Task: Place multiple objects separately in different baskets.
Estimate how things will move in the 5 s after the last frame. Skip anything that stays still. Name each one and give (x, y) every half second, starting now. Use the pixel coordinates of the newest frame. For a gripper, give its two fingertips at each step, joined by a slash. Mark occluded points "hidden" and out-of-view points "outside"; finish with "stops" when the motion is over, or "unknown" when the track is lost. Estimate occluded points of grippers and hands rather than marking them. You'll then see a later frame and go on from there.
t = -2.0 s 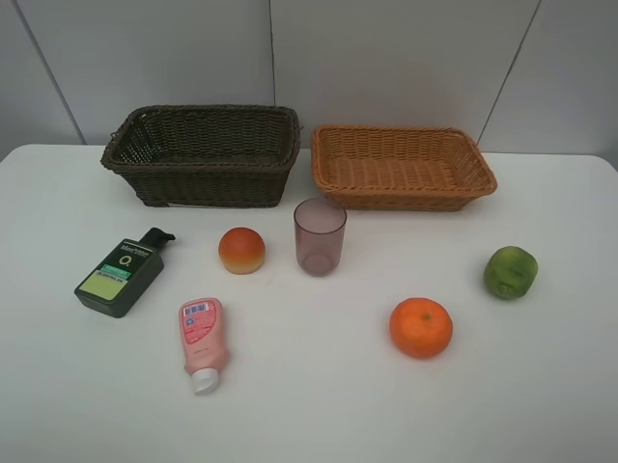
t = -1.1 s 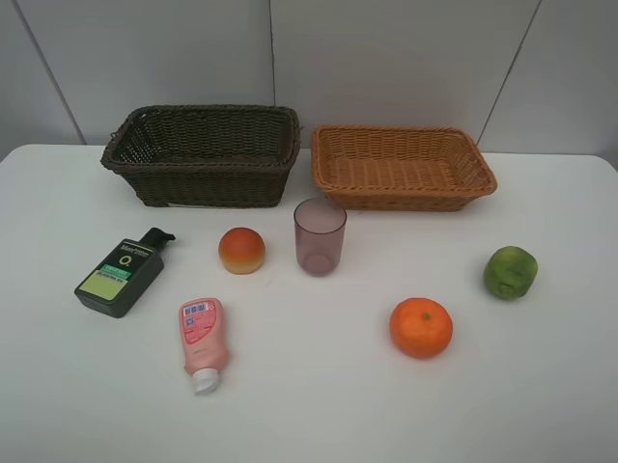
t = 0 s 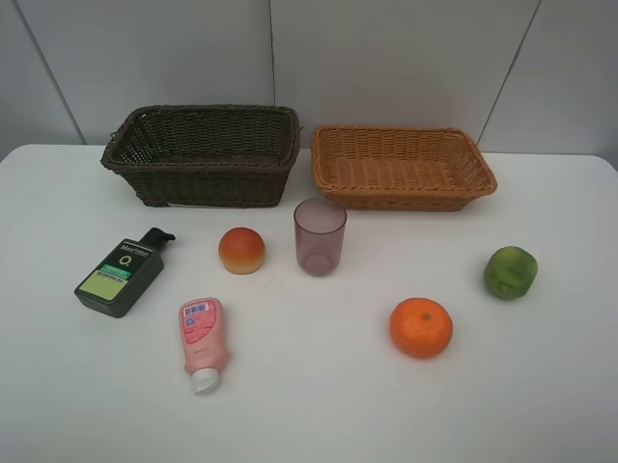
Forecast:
green round fruit: (511, 272) (511, 272) (511, 272) (511, 272) (511, 272) (511, 272) (511, 273) (512, 274) (513, 269) (523, 239) (488, 162)
right gripper: outside outside (540, 245)/(606, 258) (494, 245)/(575, 257) (484, 256)/(560, 272) (474, 271)/(545, 286) (474, 278)/(539, 292) (481, 282)/(532, 292) (482, 278)/(534, 287) (489, 254)/(545, 254) (457, 177)/(510, 174)

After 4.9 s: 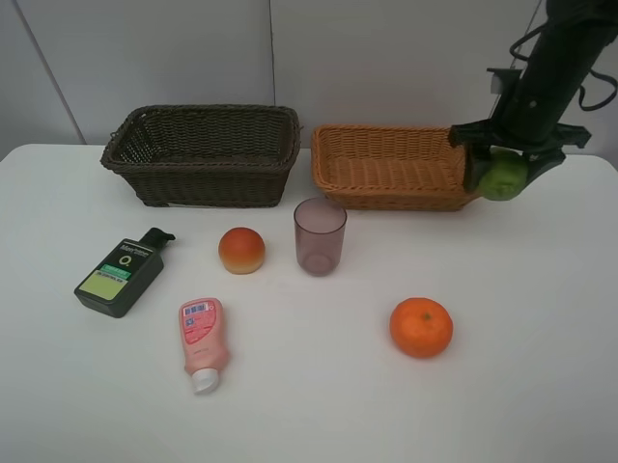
green round fruit: (501, 175) (451, 136) (428, 152) (418, 160) (414, 162) (410, 163) stops
right gripper: (469, 191)/(524, 187) (424, 148)/(471, 145) (405, 164)/(446, 162) (396, 170)/(435, 168) (388, 167)/(441, 163) (394, 159)/(453, 152) (401, 225)/(445, 216) (411, 295)/(446, 286) (423, 346)/(461, 344) (427, 360)/(465, 363) (427, 362)/(466, 368)

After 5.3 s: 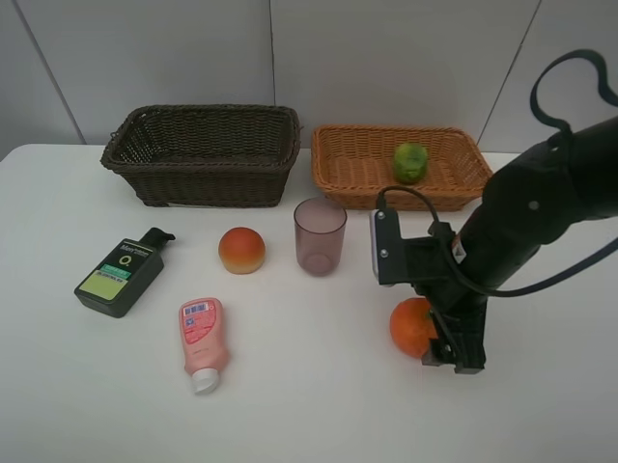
orange: (421, 327) (421, 327) (420, 328) (420, 329) (421, 318) (403, 247) (379, 157) (366, 144) (361, 150) (359, 161) (366, 164)
right gripper: (431, 362)/(469, 369) (429, 373)/(463, 379) (426, 368)/(459, 380) (425, 365)/(458, 380) (424, 356)/(455, 367) (393, 276)/(433, 281) (353, 174)/(405, 173) (338, 156)/(388, 154) (334, 161)/(381, 160) (334, 164)/(383, 162) (336, 150)/(392, 149)

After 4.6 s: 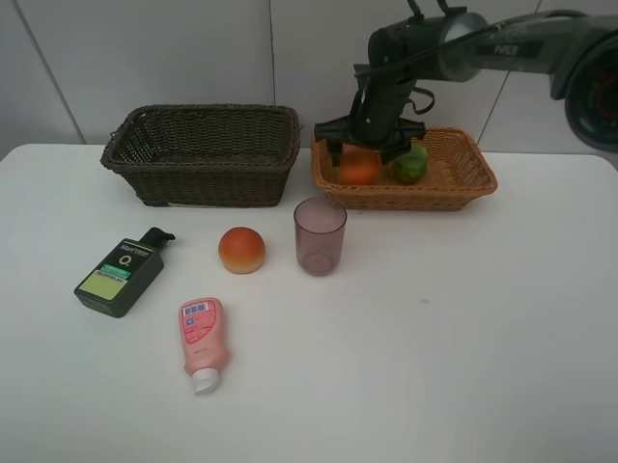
right gripper: (335, 165)/(384, 163) (337, 145)/(395, 144) (376, 134)/(444, 131) (463, 147)/(540, 145) (528, 143)/(616, 141) outside outside outside outside outside outside

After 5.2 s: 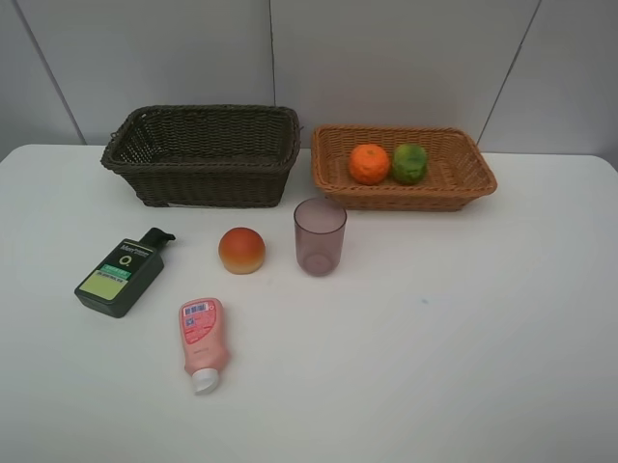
left gripper: outside outside outside outside outside (56, 231)/(119, 253) (72, 236)/(129, 258) (85, 248)/(141, 267) (94, 251)/(149, 269) (100, 263)/(153, 279) (102, 268)/(157, 287)

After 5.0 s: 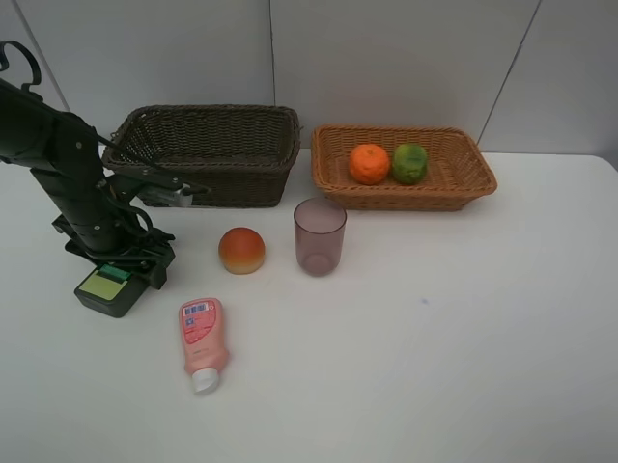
black pump bottle with green label: (123, 274) (125, 275) (126, 274) (123, 265) (115, 209) (137, 142) (177, 123) (209, 135) (216, 137) (224, 143) (238, 155)
left gripper: (102, 268)/(157, 287) (106, 268)/(157, 286) (107, 268)/(157, 284) (104, 259)/(156, 273) (94, 202)/(153, 212) (121, 134)/(172, 149) (167, 118)/(200, 139) (200, 136)/(221, 158) (208, 138)/(229, 159) (213, 137)/(234, 158) (216, 137)/(238, 158)

